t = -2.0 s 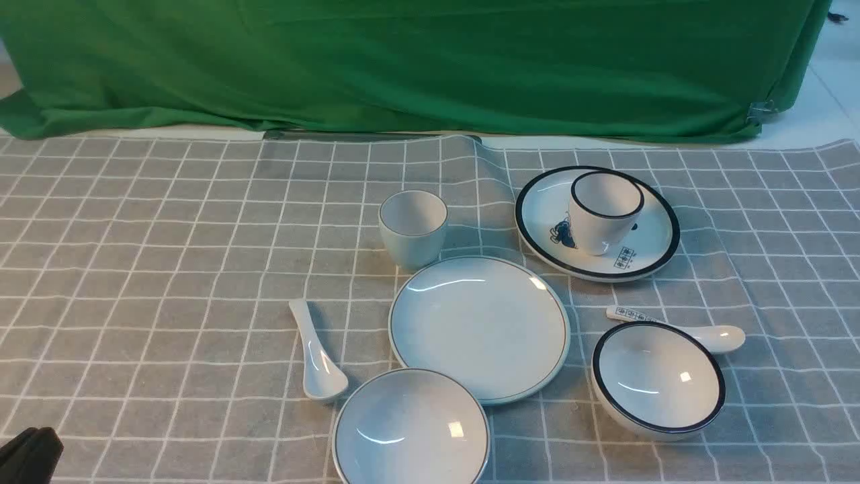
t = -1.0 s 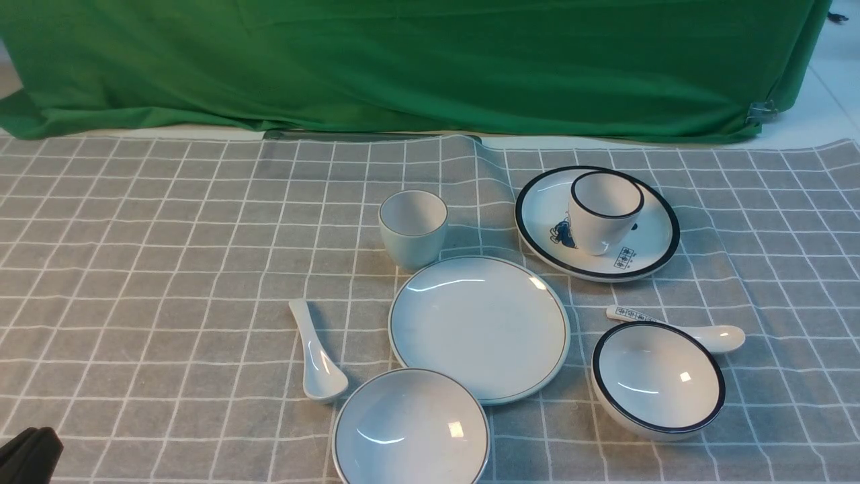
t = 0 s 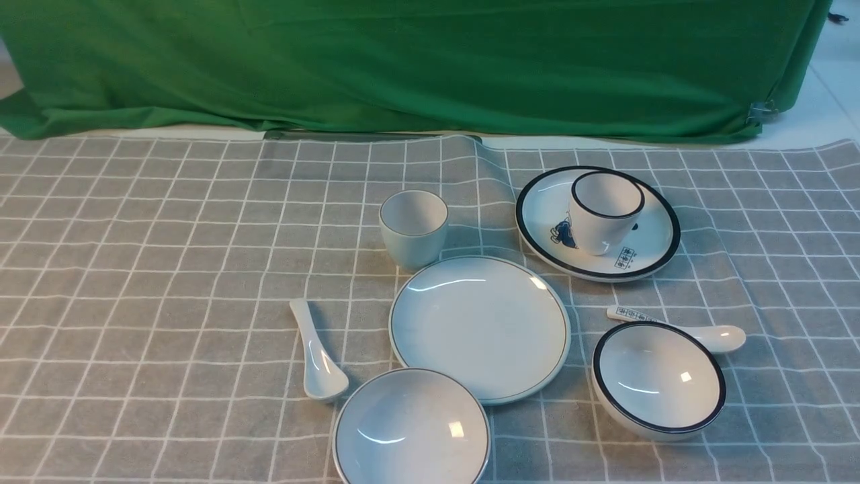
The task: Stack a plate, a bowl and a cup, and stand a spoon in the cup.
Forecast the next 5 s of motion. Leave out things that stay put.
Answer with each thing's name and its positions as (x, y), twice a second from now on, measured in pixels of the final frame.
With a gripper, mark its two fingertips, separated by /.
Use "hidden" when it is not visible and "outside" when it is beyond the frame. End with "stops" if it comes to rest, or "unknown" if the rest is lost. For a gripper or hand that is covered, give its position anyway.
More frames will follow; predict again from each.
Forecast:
white bowl with thin rim: (411, 432) (411, 432) (411, 432) (414, 431) (437, 404) (493, 274) (484, 313) stops
plain white cup: (413, 229) (413, 229) (413, 229) (413, 229) (413, 229) hidden hidden hidden (413, 229) (413, 229) (410, 207)
robot's left gripper: outside (262, 391)/(262, 391) (335, 404)/(355, 409) (339, 422)/(385, 431) (367, 407)/(370, 408) (433, 263)/(436, 264) (430, 300)/(432, 300) (421, 288)/(447, 292) (356, 162)/(399, 162) (361, 193)/(400, 188) (367, 227)/(395, 226)
robot's right gripper: outside outside (829, 435)/(832, 434) (823, 396)/(825, 396) (822, 393)/(825, 392) (822, 393)/(824, 392) (821, 389)/(824, 388) (820, 385)/(823, 384) (819, 386)/(823, 385) (819, 386)/(823, 384) (818, 377)/(822, 376)

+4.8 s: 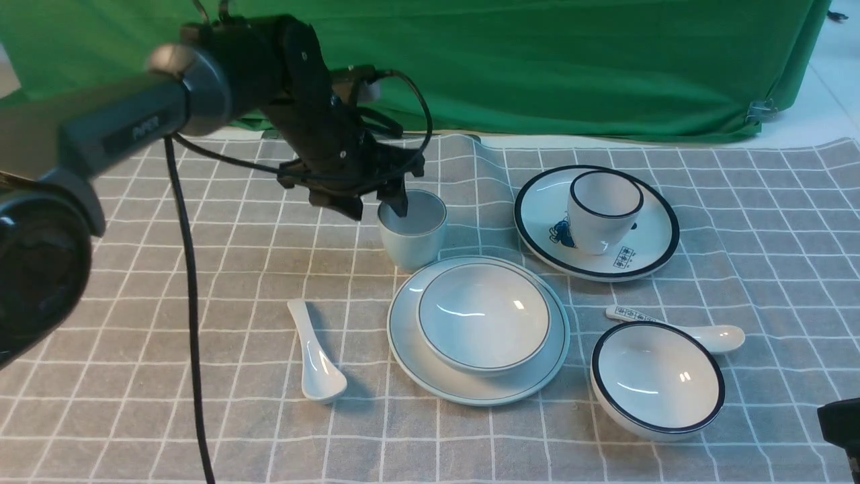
plain white cup: (413, 229) (407, 176) (434, 211) (468, 269) (485, 297) stops
plain white spoon: (317, 355) (317, 355) (317, 355) (317, 355) (317, 355) (317, 355) (317, 355) (295, 341) (395, 187) (481, 191) (494, 246)
robot's left gripper: (362, 214)/(400, 211) (375, 195)/(378, 195) (444, 241)/(447, 242) (449, 270)/(453, 272) (436, 251)/(475, 262) (289, 277)/(290, 277) (283, 304)/(325, 304) (299, 317)/(310, 317) (393, 88)/(406, 89) (494, 128)/(507, 130) (501, 191)/(513, 194)
robot's right gripper: (818, 378)/(822, 377) (818, 377)/(822, 375) (815, 370)/(819, 368) (806, 407)/(812, 405) (805, 393)/(812, 390) (804, 368)/(812, 365) stops

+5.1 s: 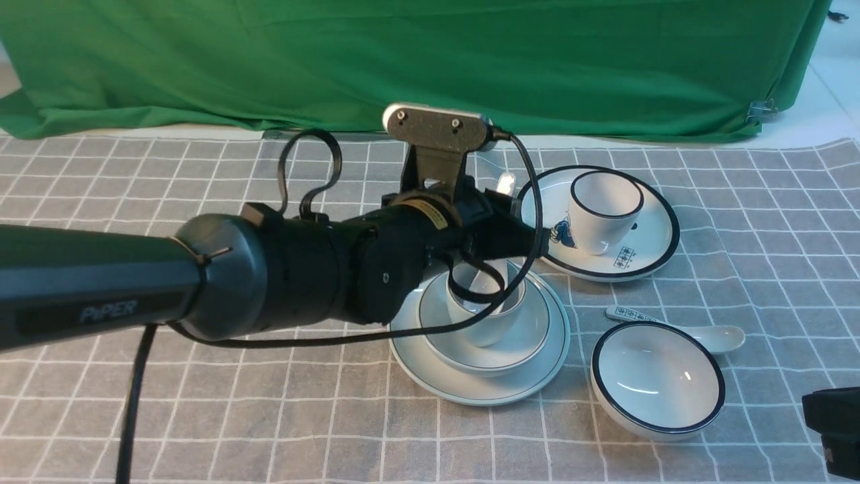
robot's left gripper: (501, 206)/(513, 209) (489, 183)/(526, 195) (195, 160)/(196, 160) (98, 299)/(99, 299) (98, 303)/(100, 303) outside/(0, 409) (19, 440)/(22, 440) stops
robot's right gripper: (804, 368)/(812, 366) (805, 365)/(814, 363) outside outside outside outside outside outside outside outside outside

